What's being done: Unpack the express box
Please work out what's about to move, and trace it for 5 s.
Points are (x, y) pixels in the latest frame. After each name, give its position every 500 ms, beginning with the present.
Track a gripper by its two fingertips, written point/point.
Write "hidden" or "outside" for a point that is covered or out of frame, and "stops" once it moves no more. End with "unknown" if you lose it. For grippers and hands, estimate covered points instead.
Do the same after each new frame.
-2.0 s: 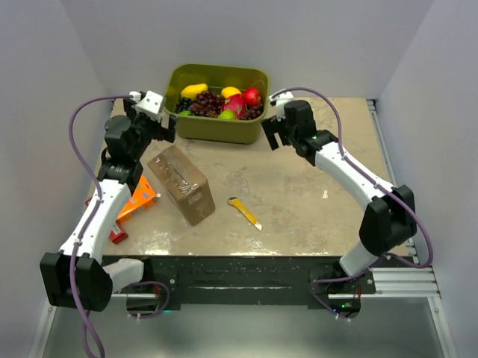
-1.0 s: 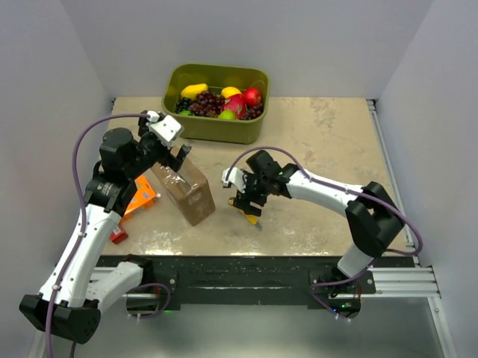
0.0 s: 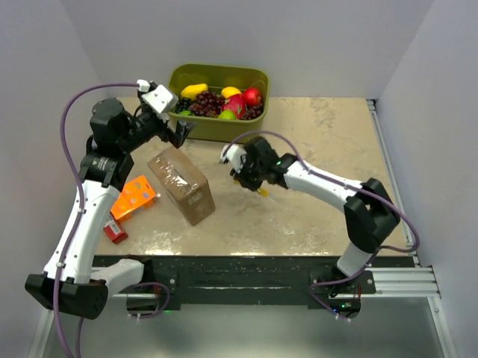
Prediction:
yellow utility knife: (254, 187) (256, 118) (246, 121) (245, 123) (244, 123) (243, 124) (239, 125) stops
robot's left gripper: (172, 98)/(195, 121) (215, 104)/(230, 125) (244, 116)/(249, 139) (251, 119)/(253, 137) (256, 129)/(255, 132) (256, 133)/(255, 137) (240, 129)/(243, 133) (239, 127)/(241, 132) (239, 128)/(241, 132) (241, 131)/(243, 136) (239, 130)/(242, 137)
robot's right gripper: (244, 183)/(246, 178) (248, 106)/(252, 102) (239, 111)/(240, 107) (239, 115)/(240, 110) (239, 117)/(239, 112) (241, 119)/(246, 98) (250, 110)/(265, 92) (241, 122)/(253, 106) (237, 118)/(247, 105) (234, 119)/(238, 113) (237, 116)/(238, 115)

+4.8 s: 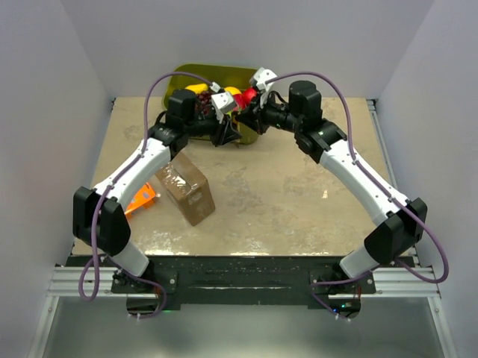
yellow utility knife: (236, 128) (243, 128) (242, 131) (237, 136) (235, 138) (235, 140) (235, 140) (236, 139) (238, 137) (240, 133) (243, 132)
robot's left gripper: (240, 131)/(242, 135) (236, 129)/(243, 142) (248, 141)/(249, 150) (249, 144)/(249, 146) (242, 148)/(242, 150) (241, 152)/(241, 154) (240, 149)/(241, 153) (242, 149)/(242, 152) (243, 148)/(243, 151) (241, 147)/(242, 152) (240, 144)/(241, 149)
robot's right gripper: (236, 116)/(237, 115) (246, 113)/(246, 112) (244, 117)/(245, 116) (244, 119)/(244, 118) (246, 141)/(251, 118) (235, 145)/(235, 134) (236, 133)/(237, 132) (239, 136)/(240, 130) (236, 148)/(236, 134) (235, 136)/(235, 134) (241, 129)/(241, 127)

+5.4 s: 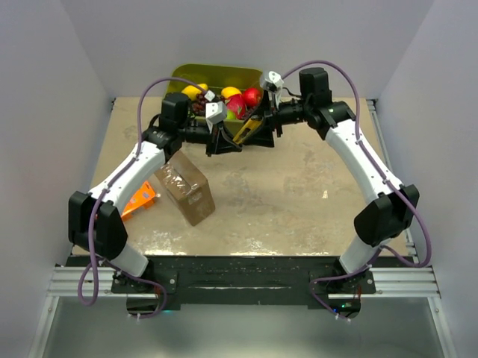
yellow utility knife: (245, 132) (243, 135) (243, 134) (252, 127) (256, 131) (250, 159) (264, 177) (261, 178) (250, 159) (248, 137) (264, 121)
taped cardboard box: (182, 186) (182, 186) (182, 186) (182, 186) (182, 186) (205, 196) (210, 199) (217, 197) (236, 194) (247, 193) (246, 193)
robot's left gripper: (242, 146)/(242, 147) (241, 150)/(241, 151) (242, 150)/(242, 151) (212, 103)/(220, 116) (124, 142)/(138, 145) (165, 178)/(173, 185) (169, 194)/(173, 206) (184, 196)/(189, 211) (212, 179)/(215, 190) (204, 174)/(210, 187) (232, 224)/(227, 236)
robot's right gripper: (244, 142)/(244, 123) (238, 148)/(236, 135) (238, 142)/(238, 138) (254, 122)/(256, 120) (247, 132)/(250, 129) (245, 166)/(246, 162) (262, 175)/(263, 171) (254, 191)/(254, 188) (242, 161)/(243, 157) (235, 147)/(237, 144) (268, 111)/(271, 108)

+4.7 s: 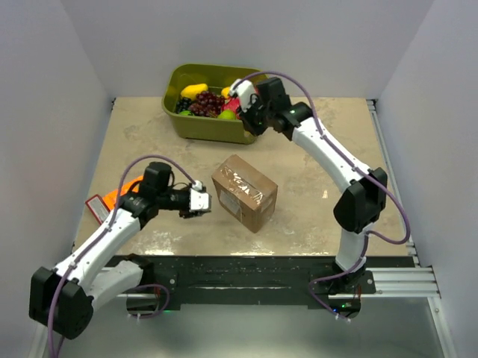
yellow utility knife: (251, 127) (275, 116) (291, 110) (288, 101) (280, 97) (280, 89) (272, 91) (250, 125) (243, 146) stops
taped cardboard box: (246, 193) (246, 193) (250, 187) (252, 182) (252, 183) (252, 183) (252, 183) (252, 184) (252, 185) (252, 186) (245, 189)
robot's left gripper: (211, 197)/(211, 210) (246, 234)/(239, 244) (255, 216)/(251, 227) (244, 211)/(241, 223) (212, 189)/(214, 203) (217, 158)/(223, 174) (225, 161)/(228, 169) (225, 165)/(228, 170) (225, 168)/(227, 171) (225, 167)/(227, 169) (205, 155)/(205, 155)
robot's right gripper: (246, 127)/(248, 124) (276, 111)/(279, 108) (288, 111)/(291, 108) (283, 102)/(286, 99) (272, 102)/(275, 99) (274, 87)/(277, 84) (270, 92)/(272, 89) (241, 131)/(243, 127) (236, 152)/(238, 148) (236, 149)/(239, 145) (234, 144)/(237, 141)

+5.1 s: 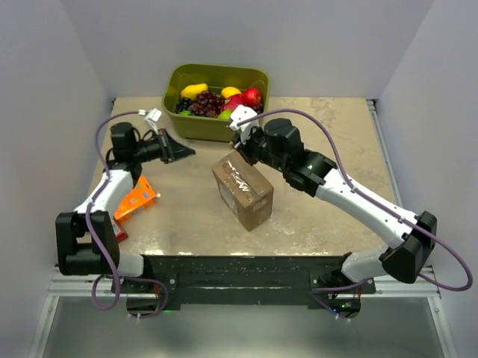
yellow utility knife: (241, 146) (269, 128) (264, 141) (234, 140) (232, 124) (240, 100) (289, 124) (275, 147) (272, 140) (280, 102) (264, 93)
taped cardboard box: (243, 190) (245, 189) (245, 189) (244, 175) (242, 167) (241, 171) (241, 169) (236, 170) stops
robot's left gripper: (195, 151)/(195, 151) (197, 174)/(199, 179) (239, 229)/(238, 235) (255, 199)/(256, 208) (247, 190)/(248, 203) (216, 140)/(225, 158) (190, 155)/(201, 161) (198, 150)/(207, 154) (188, 150)/(199, 153) (191, 147)/(201, 152) (205, 157)/(214, 161)
robot's right gripper: (233, 144)/(236, 140) (263, 120)/(267, 117) (260, 143)/(263, 141) (228, 144)/(231, 142) (227, 126)/(230, 124) (232, 97)/(235, 94) (290, 120)/(294, 118) (265, 158)/(268, 155) (280, 145)/(283, 142) (281, 101)/(284, 98) (259, 91)/(262, 88)

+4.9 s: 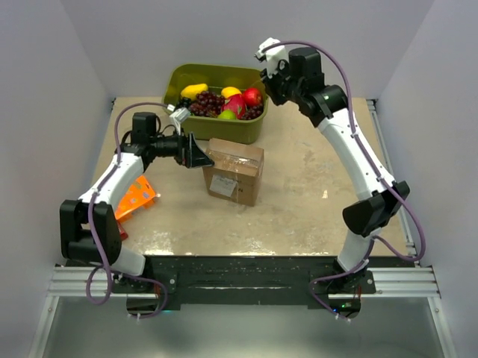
yellow utility knife: (270, 90) (244, 106) (234, 125) (226, 143) (226, 141) (223, 143) (222, 145) (222, 145) (222, 146) (223, 147) (226, 148)
robot's right gripper: (266, 89)/(269, 87) (236, 104)/(238, 100) (223, 122)/(225, 118) (218, 147)/(220, 143) (218, 139)/(220, 135) (214, 143)/(217, 139) (214, 144)/(216, 140) (214, 145)/(216, 141) (217, 145)/(219, 141) (217, 146)/(219, 143) (224, 148)/(226, 145)

